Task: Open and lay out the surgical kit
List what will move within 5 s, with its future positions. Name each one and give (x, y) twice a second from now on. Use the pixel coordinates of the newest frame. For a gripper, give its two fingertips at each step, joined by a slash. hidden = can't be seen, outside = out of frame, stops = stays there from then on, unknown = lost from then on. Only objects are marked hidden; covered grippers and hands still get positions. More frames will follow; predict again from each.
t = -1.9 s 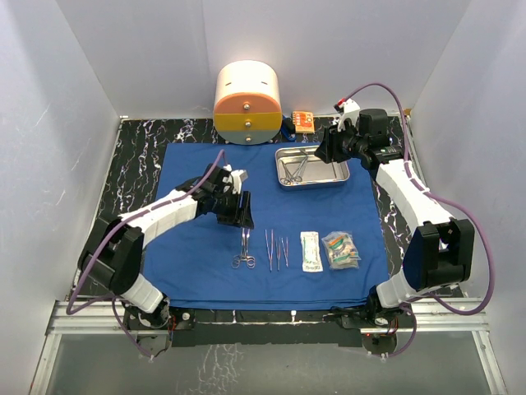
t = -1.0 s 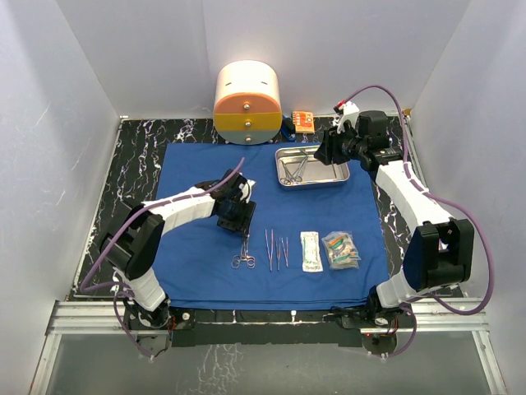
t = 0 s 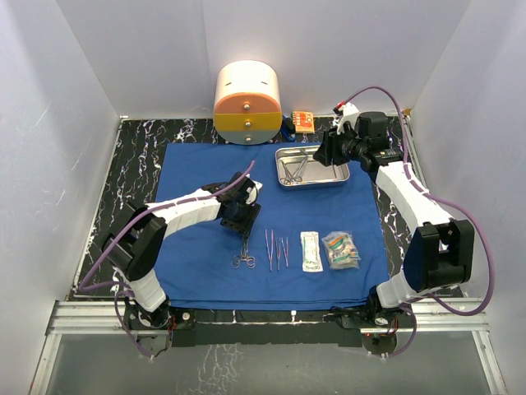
robot's left gripper: (237, 229)/(248, 234) (236, 229)/(248, 235) (237, 230)/(249, 235) (239, 232)/(252, 238) (236, 242)/(247, 248) (239, 237)/(252, 244) (239, 237)/(250, 244) (239, 239)/(248, 244) (240, 241)/(247, 245) (239, 240)/(250, 246) (229, 216)/(244, 221)
robot's right gripper: (314, 155)/(323, 152) (314, 155)/(323, 152) (314, 155)/(323, 152) (314, 156)/(323, 152) (315, 154)/(325, 150) (315, 154)/(325, 150) (314, 154)/(324, 151) (314, 154)/(323, 151) (314, 154)/(323, 151) (314, 154)/(323, 151) (302, 168)/(309, 162)

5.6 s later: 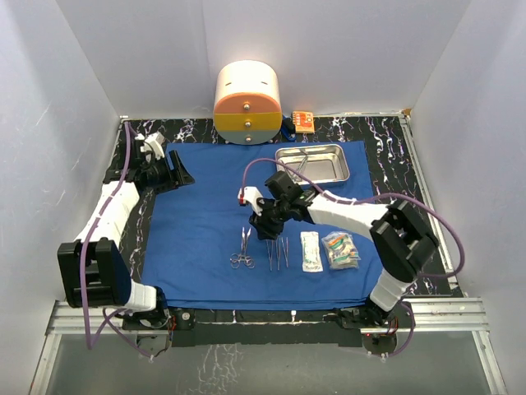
robot's left gripper: (179, 186)/(194, 180) (180, 185)/(196, 180) (208, 201)/(217, 209) (239, 240)/(237, 258) (239, 239)/(238, 256) (232, 242)/(231, 258) (225, 241)/(225, 256) (224, 241)/(224, 256) (224, 241)/(224, 256) (224, 241)/(224, 256) (222, 233)/(225, 247)
robot's right gripper: (259, 237)/(261, 228) (253, 232)/(256, 225) (252, 222)/(254, 215) (293, 187)/(297, 181) (284, 200)/(288, 195) (258, 232)/(260, 227) (249, 235)/(250, 230) (247, 234)/(249, 230) (245, 236)/(246, 232) (246, 239)/(248, 234) (248, 251)/(250, 243)

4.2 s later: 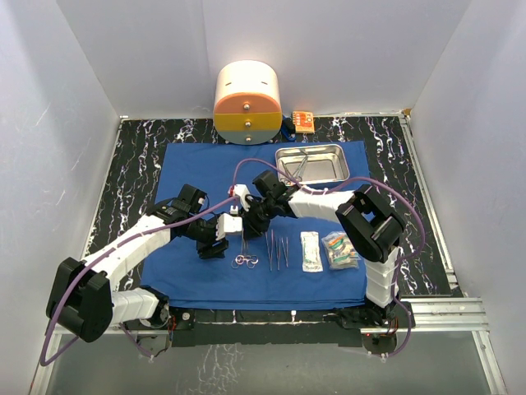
robot's left gripper: (224, 241)/(224, 256) (224, 238)/(226, 253) (218, 228)/(222, 240) (215, 223)/(220, 236) (212, 219)/(218, 230) (211, 218)/(218, 230) (212, 218)/(218, 230) (212, 218)/(218, 230) (212, 218)/(218, 230) (214, 222)/(219, 234) (225, 230)/(228, 244)
robot's right gripper: (244, 238)/(246, 234) (248, 242)/(250, 235) (247, 256)/(249, 247) (247, 255)/(249, 246) (247, 259)/(249, 252) (245, 262)/(247, 256) (243, 262)/(245, 256) (243, 262)/(245, 255) (243, 264)/(246, 254) (243, 259)/(246, 247) (268, 209)/(275, 200)

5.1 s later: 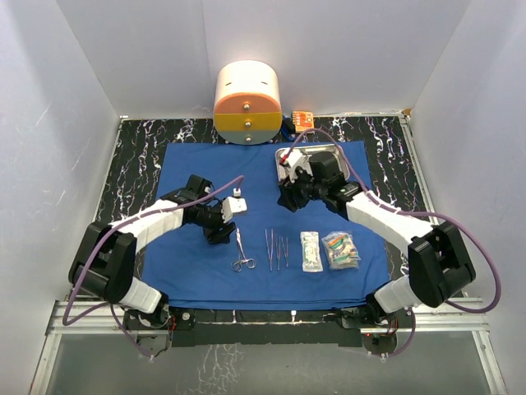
robot's left gripper: (227, 228)/(230, 241) (233, 226)/(236, 239) (233, 225)/(236, 239) (234, 225)/(236, 239) (235, 224)/(238, 238) (237, 223)/(240, 236) (238, 223)/(241, 236) (231, 221)/(235, 235) (222, 192)/(232, 209) (214, 181)/(228, 196) (217, 185)/(230, 199)
robot's right gripper: (277, 202)/(284, 193) (288, 198)/(295, 190) (287, 198)/(295, 191) (287, 199)/(295, 192) (287, 199)/(295, 192) (288, 199)/(295, 192) (289, 198)/(296, 191) (293, 190)/(301, 184) (300, 157)/(311, 154) (298, 160)/(309, 158) (300, 158)/(307, 157)

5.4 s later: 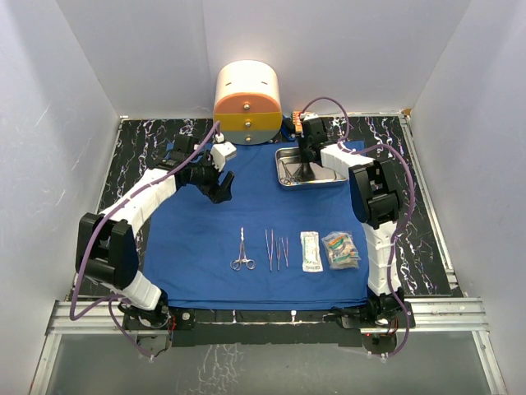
slender steel forceps: (299, 170) (297, 170) (297, 170) (297, 170) (297, 170) (297, 170) (298, 170) (306, 169) (313, 169) stops
steel surgical scissors: (300, 170) (299, 171) (298, 171) (298, 171) (298, 171) (298, 171) (300, 171) (306, 170) (311, 170) stops
robot's left gripper: (218, 183)/(231, 197) (218, 184)/(231, 198) (219, 184)/(231, 198) (219, 184)/(232, 198) (219, 184)/(232, 199) (219, 185)/(232, 199) (220, 186)/(232, 200) (220, 186)/(233, 200) (220, 186)/(233, 200) (221, 186)/(233, 200) (229, 182)/(241, 195)
robot's right gripper: (304, 158)/(308, 157) (301, 158)/(303, 157) (299, 151)/(300, 151) (299, 154)/(305, 153) (300, 160)/(306, 159) (299, 160)/(304, 159) (302, 159)/(305, 158) (309, 157)/(313, 157) (319, 154)/(322, 155) (321, 147)/(323, 148) (319, 143)/(321, 143)

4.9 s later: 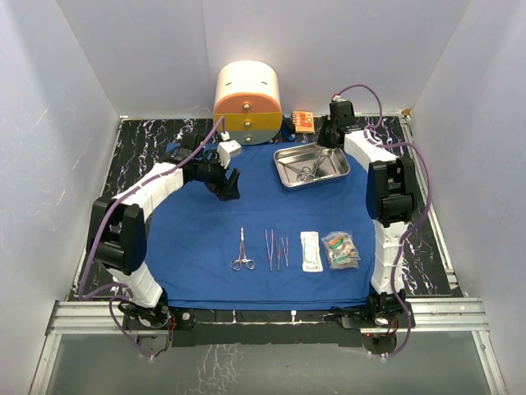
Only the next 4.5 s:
slender steel forceps: (315, 166) (315, 166) (315, 166) (316, 166) (317, 163) (317, 158) (316, 155) (315, 155) (310, 155) (307, 153)
robot's left gripper: (227, 183)/(239, 197) (234, 180)/(246, 193) (234, 182)/(246, 194) (235, 183)/(246, 196) (235, 183)/(246, 196) (237, 180)/(249, 192) (250, 171)/(262, 181) (275, 160)/(285, 167) (297, 157)/(305, 162) (305, 149)/(311, 153)
robot's right gripper: (319, 143)/(321, 143) (318, 145)/(326, 147) (319, 152)/(325, 153) (321, 153)/(323, 153) (326, 147)/(329, 148) (325, 143)/(328, 144) (328, 130)/(330, 131) (322, 132)/(324, 132) (316, 131)/(318, 131) (312, 129)/(314, 130)

